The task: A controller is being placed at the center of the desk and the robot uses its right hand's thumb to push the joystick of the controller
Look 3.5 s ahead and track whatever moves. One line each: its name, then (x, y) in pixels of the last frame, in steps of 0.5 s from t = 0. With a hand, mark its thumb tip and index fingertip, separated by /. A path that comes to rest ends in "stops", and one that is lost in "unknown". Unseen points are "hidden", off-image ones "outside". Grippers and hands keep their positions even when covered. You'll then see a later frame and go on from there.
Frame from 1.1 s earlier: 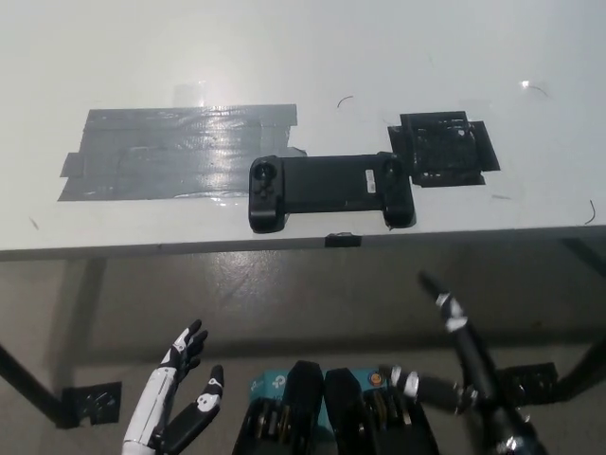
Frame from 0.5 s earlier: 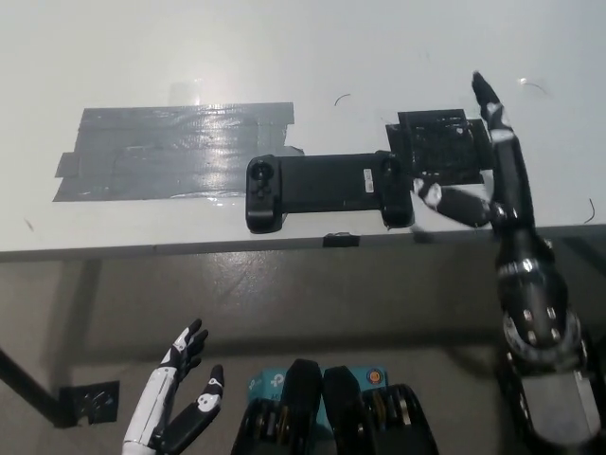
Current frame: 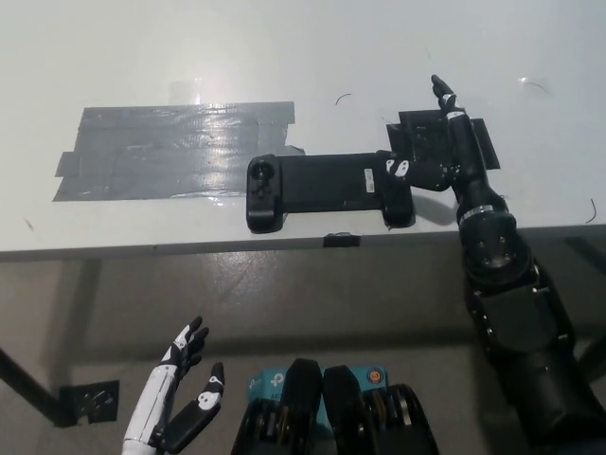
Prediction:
left robot hand: (219, 363)/(200, 318) (220, 358)/(201, 310) (220, 356)/(202, 308) (220, 353)/(202, 305) (222, 340)/(203, 296) (222, 338)/(202, 291) (216, 336)/(201, 294) (208, 332)/(202, 295)
right robot hand: (383, 164)/(434, 76) (383, 169)/(436, 93) (394, 140)/(448, 74) (400, 108)/(466, 29) (414, 192)/(486, 80) (400, 340)/(458, 239) (388, 373)/(435, 272) (384, 377)/(426, 275)

